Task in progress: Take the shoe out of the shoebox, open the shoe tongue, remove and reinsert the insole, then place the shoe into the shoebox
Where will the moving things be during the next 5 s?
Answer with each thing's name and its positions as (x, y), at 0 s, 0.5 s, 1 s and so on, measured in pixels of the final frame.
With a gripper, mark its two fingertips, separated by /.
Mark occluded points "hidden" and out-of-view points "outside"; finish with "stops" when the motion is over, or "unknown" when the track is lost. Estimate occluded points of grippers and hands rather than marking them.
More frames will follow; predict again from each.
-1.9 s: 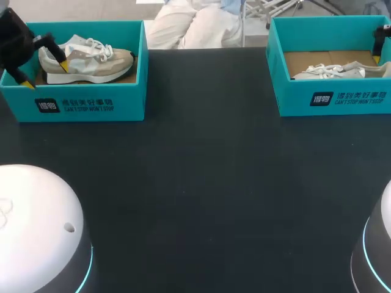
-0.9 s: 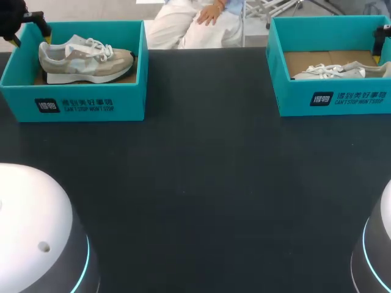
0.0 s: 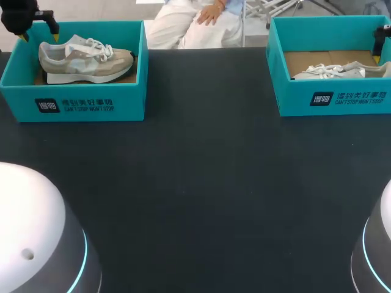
beige and white sneaker: (86, 61) (86, 61) (86, 61) (86, 61) (87, 60) (76, 43) (68, 30) (65, 22) (73, 25) (85, 36) (97, 53)
robot's left gripper: (56, 42)/(29, 43) (46, 47)/(33, 47) (49, 52)/(36, 52) (50, 61)/(37, 60) (46, 66)/(41, 66) (33, 47)/(28, 46) (17, 21)/(11, 21) (15, 22)/(9, 21) (23, 24)/(18, 23) (33, 40)/(27, 39) (39, 55)/(32, 54)

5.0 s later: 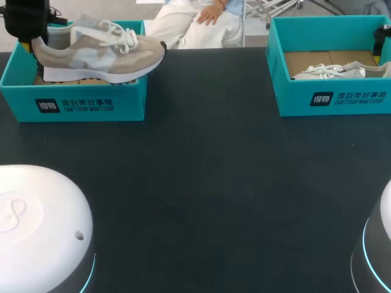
beige and white sneaker: (97, 53) (131, 81) (169, 108) (225, 136) (218, 152) (211, 168) (206, 181) stops
robot's left gripper: (39, 55)/(32, 54) (59, 82)/(52, 81) (108, 109)/(102, 108) (160, 131)/(154, 130) (168, 152)/(162, 150) (154, 165)/(149, 164) (151, 184)/(146, 183) (167, 181)/(140, 179) (147, 156)/(111, 162) (131, 148)/(96, 161) (108, 145)/(77, 168)

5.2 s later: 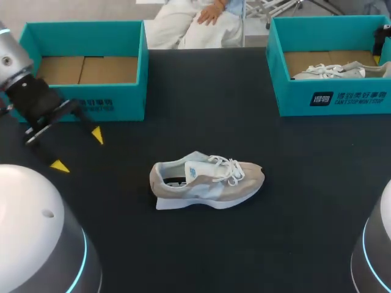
robot's left gripper: (99, 148)/(70, 174) (76, 155)/(58, 184) (69, 171)/(62, 198) (72, 177)/(66, 205) (72, 177)/(66, 205) (93, 176)/(91, 205) (126, 172)/(128, 200) (152, 175)/(154, 203) (165, 177)/(167, 205) (172, 178)/(174, 203) (171, 179)/(174, 203)

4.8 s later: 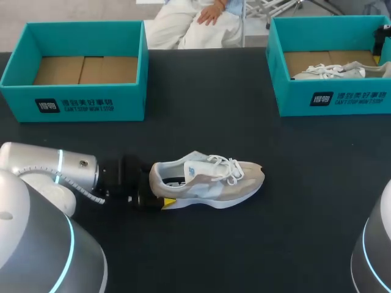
robot's right gripper: (378, 65)/outside (378, 65)/outside (346, 63)/(379, 67) (312, 79)/(347, 86) (296, 98)/(331, 103) (291, 103)/(326, 107) (251, 123)/(287, 129) (222, 140)/(256, 145) (197, 158)/(232, 160) (185, 165)/(219, 165) (178, 173)/(211, 171)

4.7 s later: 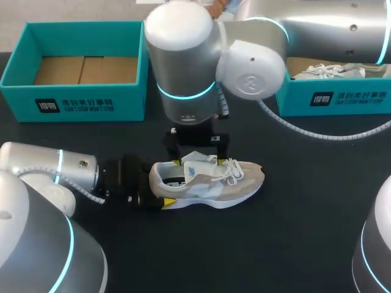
robot's right gripper: (182, 166)/(217, 166) (177, 178)/(210, 175) (194, 180)/(225, 171) (207, 171)/(231, 162) (204, 169)/(209, 168) (237, 163)/(238, 163) (251, 175)/(260, 174) (238, 161)/(269, 156) (197, 135)/(230, 127) (173, 145)/(185, 137) (178, 143)/(178, 143)

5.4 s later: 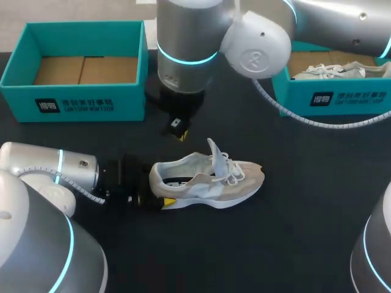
black insole with white logo: (205, 184) (205, 184) (205, 184) (205, 184) (206, 184) (207, 180) (201, 173) (185, 166) (179, 166) stops
robot's right gripper: (180, 141)/(180, 141) (192, 167)/(192, 167) (194, 179)/(194, 179) (193, 186)/(195, 179) (194, 190)/(194, 190) (205, 178)/(205, 177) (199, 168)/(199, 168) (179, 155)/(179, 155) (172, 162)/(177, 153) (174, 162)/(177, 153) (164, 168)/(165, 161)

